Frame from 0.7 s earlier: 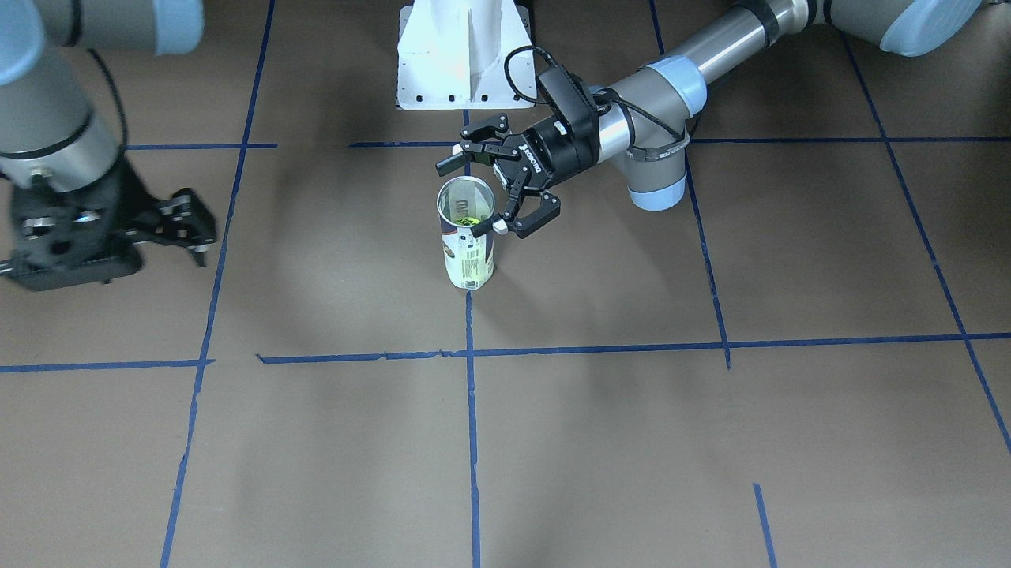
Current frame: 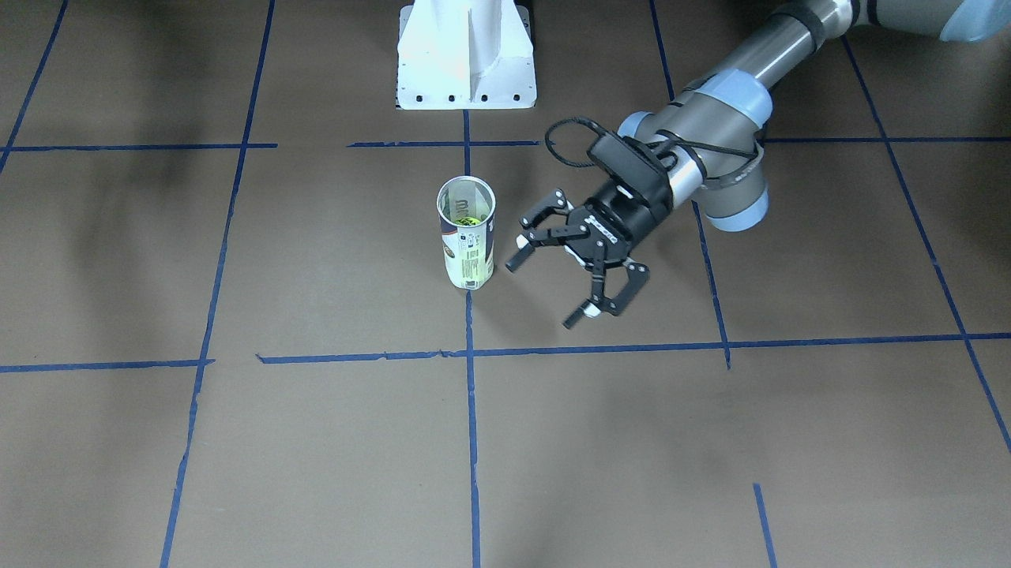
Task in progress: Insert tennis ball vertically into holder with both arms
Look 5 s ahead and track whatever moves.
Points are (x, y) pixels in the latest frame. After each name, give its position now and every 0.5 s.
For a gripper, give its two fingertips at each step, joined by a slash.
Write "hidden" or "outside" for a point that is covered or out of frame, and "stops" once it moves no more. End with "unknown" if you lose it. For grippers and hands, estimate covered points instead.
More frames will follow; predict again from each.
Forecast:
robot's left gripper: (561, 327)/(509, 274) (667, 371)/(602, 327) (773, 384)/(700, 351) (886, 387)/(809, 351) outside/(981, 298) outside outside outside outside outside outside

